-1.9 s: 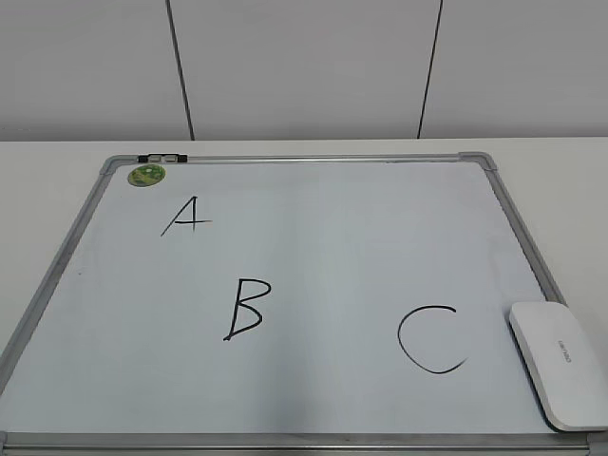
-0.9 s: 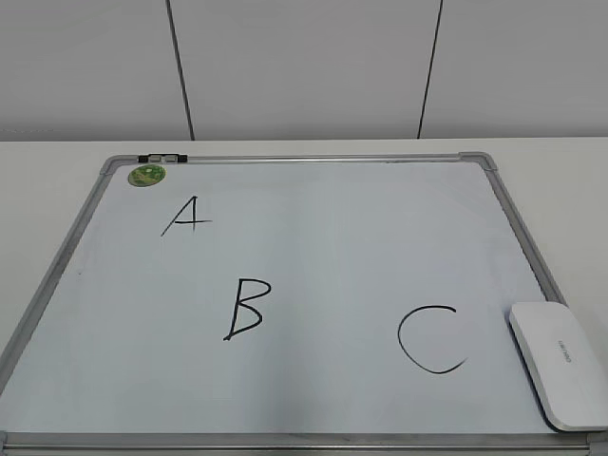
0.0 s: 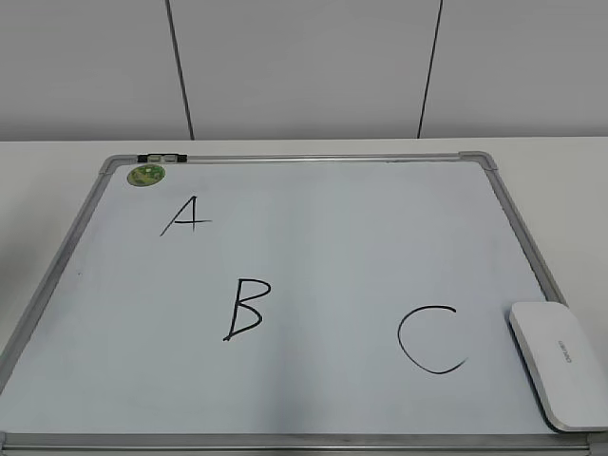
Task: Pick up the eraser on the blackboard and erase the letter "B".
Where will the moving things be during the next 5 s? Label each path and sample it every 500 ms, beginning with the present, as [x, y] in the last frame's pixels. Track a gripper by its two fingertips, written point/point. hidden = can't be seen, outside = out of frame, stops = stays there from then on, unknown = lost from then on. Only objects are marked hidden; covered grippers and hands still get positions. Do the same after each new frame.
left gripper: outside [29, 251]/[0, 249] [50, 253]/[11, 251] [61, 259]/[28, 258] [67, 261]/[36, 261] [68, 262]/[39, 262] [62, 261]/[35, 262] [56, 260]/[32, 262] [62, 267]/[40, 269] [60, 270]/[48, 270] [60, 270]/[48, 270]

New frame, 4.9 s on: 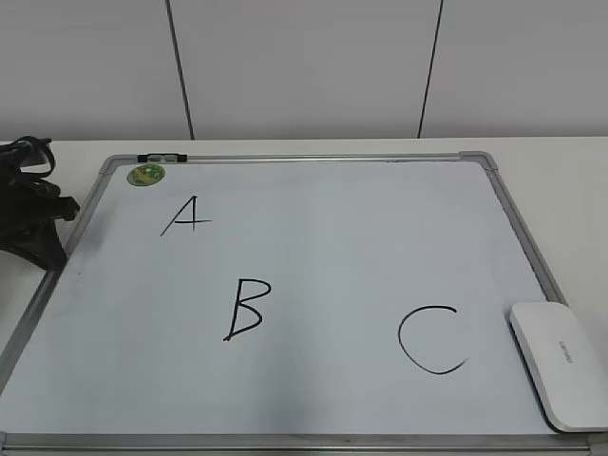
right gripper: outside outside outside [605, 367]/[606, 365] [592, 370]/[606, 367] [561, 357]/[606, 353] [544, 349]/[606, 344] [537, 350]/[606, 345] [535, 367]/[606, 359] [532, 363]/[606, 358] [530, 374]/[606, 368]

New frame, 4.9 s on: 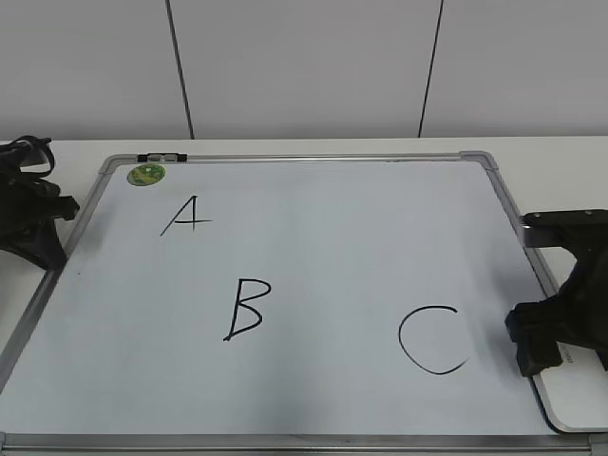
white board eraser: [564, 365] [565, 365] [564, 351] [510, 321] [421, 284] [344, 258] [319, 273] [293, 289] [248, 325] [224, 340] [268, 294]
right gripper: [529, 374]/[606, 369] [532, 374]/[606, 367] [532, 360]/[606, 354] [478, 329]/[550, 317] [390, 293]/[456, 269] [315, 267]/[375, 234] [292, 285]/[346, 251] [270, 302]/[317, 267] [220, 344]/[266, 301] [195, 360]/[241, 314] [245, 308]/[291, 269]

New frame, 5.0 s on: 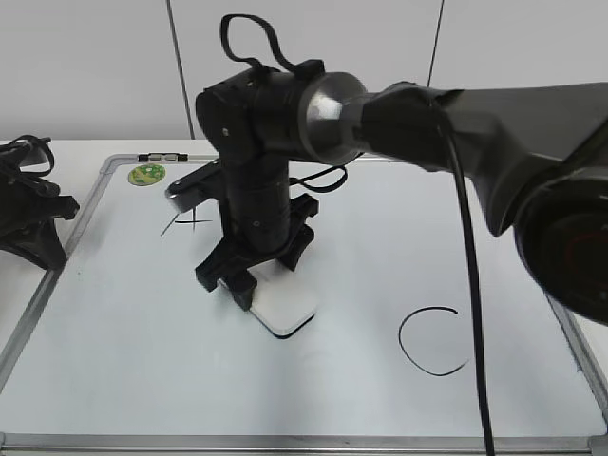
white board eraser: [268, 294] [314, 249] [367, 178] [463, 145] [544, 192] [549, 240] [529, 260] [522, 263] stops
left gripper: [60, 270]/[48, 270] [60, 270]/[48, 270] [60, 270]/[48, 270] [60, 270]/[48, 270] [60, 270]/[48, 270] [60, 270]/[48, 270] [60, 270]/[48, 270] [60, 270]/[48, 270] [60, 270]/[48, 270] [44, 204]/[34, 205] [29, 139]/[19, 140]
right gripper: [245, 308]/[291, 269] [291, 259]/[337, 229] [342, 186]/[394, 159] [435, 152]/[496, 131] [514, 194]/[583, 183] [519, 240]/[588, 233] [500, 262]/[565, 255] [491, 262]/[555, 257] [494, 230]/[559, 227] [538, 172]/[584, 170] [581, 118]/[606, 116]

